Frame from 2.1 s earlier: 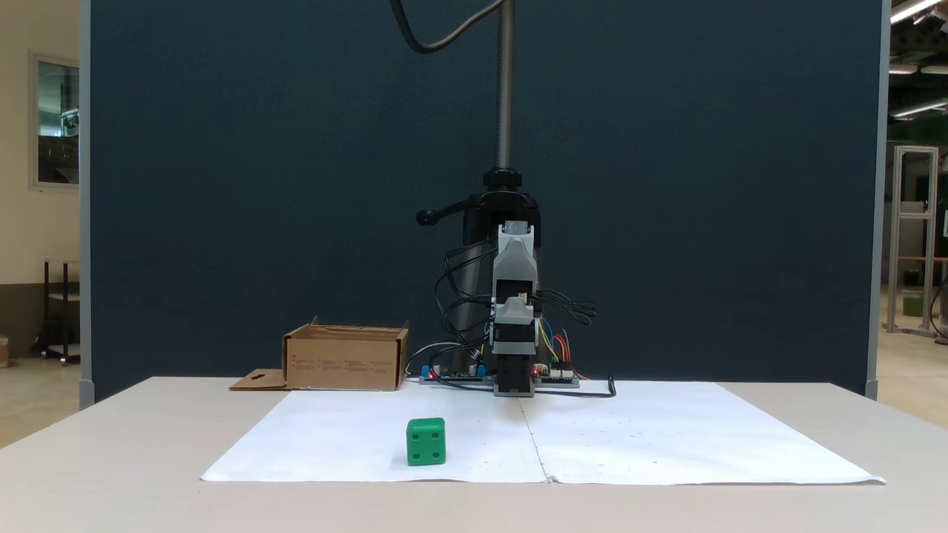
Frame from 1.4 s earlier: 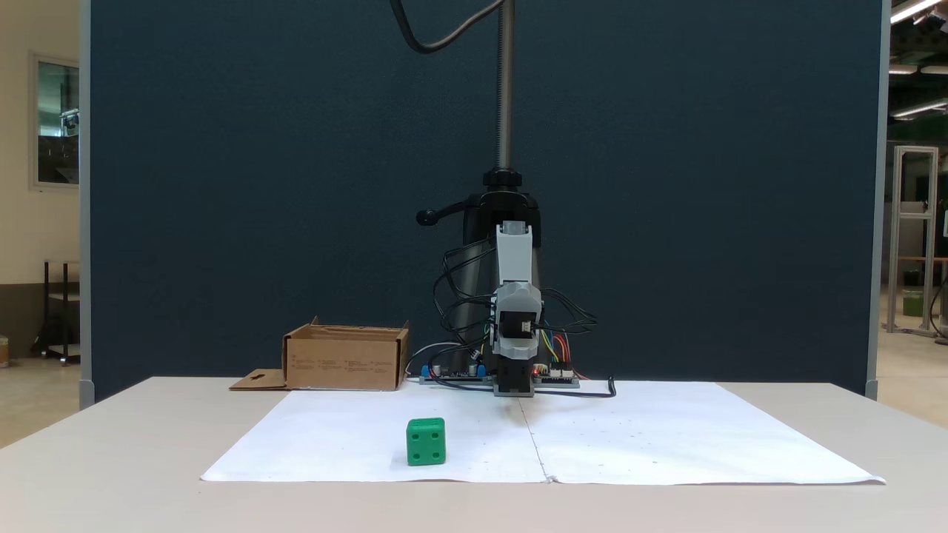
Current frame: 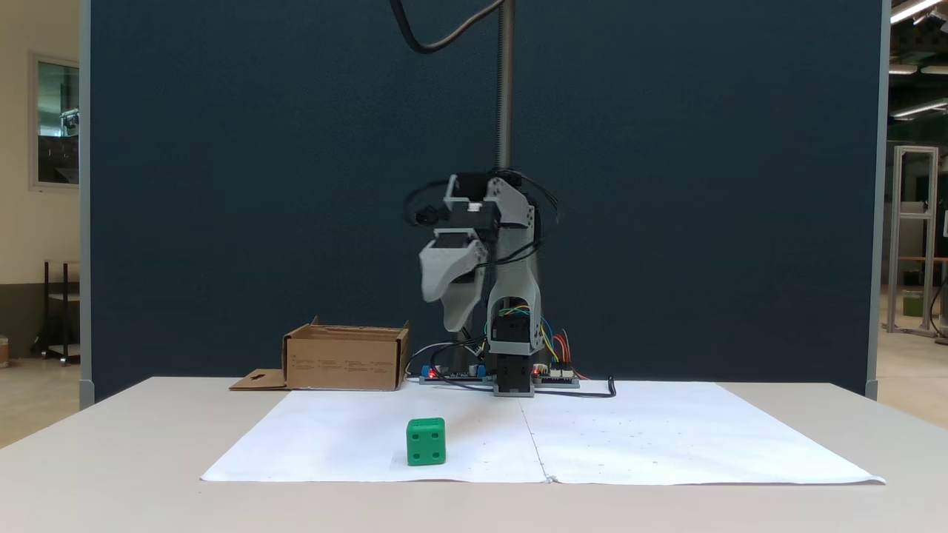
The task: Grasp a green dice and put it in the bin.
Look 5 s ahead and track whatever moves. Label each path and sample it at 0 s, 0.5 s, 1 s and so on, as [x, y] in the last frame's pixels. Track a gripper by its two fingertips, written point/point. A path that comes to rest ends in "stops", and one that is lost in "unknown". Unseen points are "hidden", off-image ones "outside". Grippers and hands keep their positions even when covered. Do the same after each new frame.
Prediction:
green dice: [425, 441] [425, 441] [425, 441] [425, 441] [425, 441] [425, 441] [425, 441] [425, 441] [425, 441] [418, 427] [382, 358]
gripper: [415, 239]/[431, 282] [346, 281]/[378, 317] [327, 326]/[372, 355] [339, 350]/[384, 376] [364, 378]/[408, 399] [364, 421]/[409, 435] [358, 418]/[403, 437] [355, 433]/[401, 451] [346, 430]/[392, 449] [365, 444]/[390, 454] [338, 379]/[363, 394]

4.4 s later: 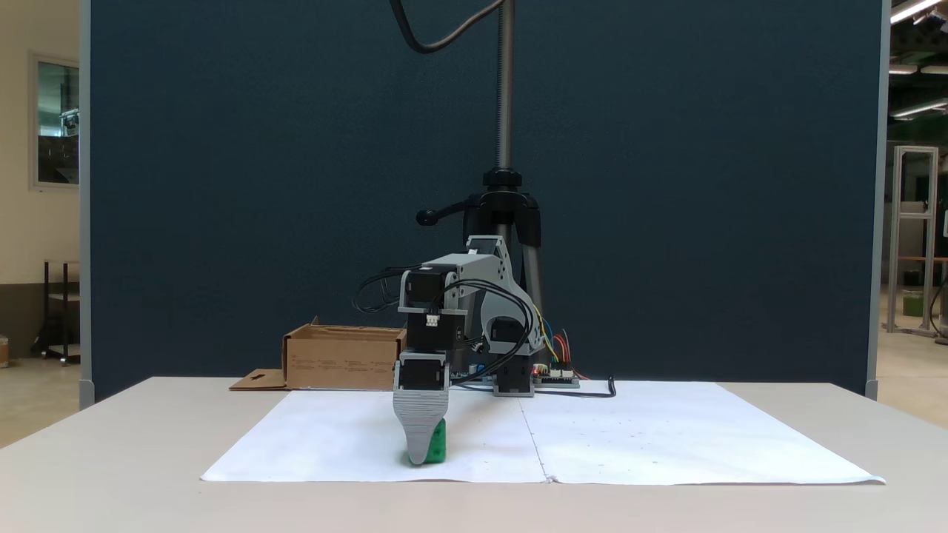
green dice: [425, 441] [389, 372] [354, 303] [326, 272] [341, 275] [353, 312] hidden hidden hidden hidden hidden
gripper: [363, 442]/[390, 454] [359, 432]/[384, 443] [284, 252]/[302, 273] [255, 235]/[271, 253] [288, 250]/[300, 263] [300, 298]/[311, 308] [301, 312]/[321, 326] [286, 293]/[307, 313] [261, 177]/[281, 216] [365, 139]/[380, 192] [519, 269]/[520, 312]

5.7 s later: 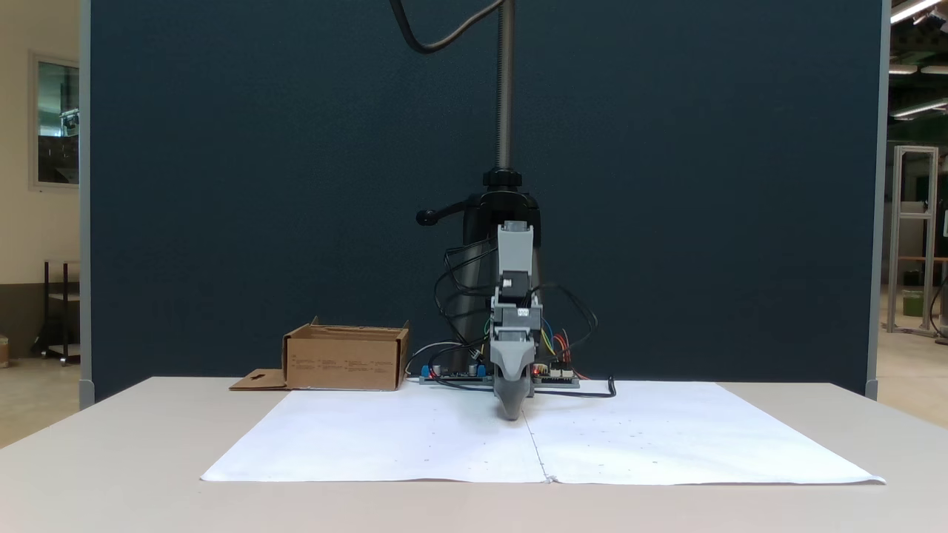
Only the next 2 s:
gripper: [520, 315]/[522, 359] [520, 284]/[521, 331] [518, 250]/[521, 295] [517, 220]/[520, 260] [517, 205]/[521, 239]

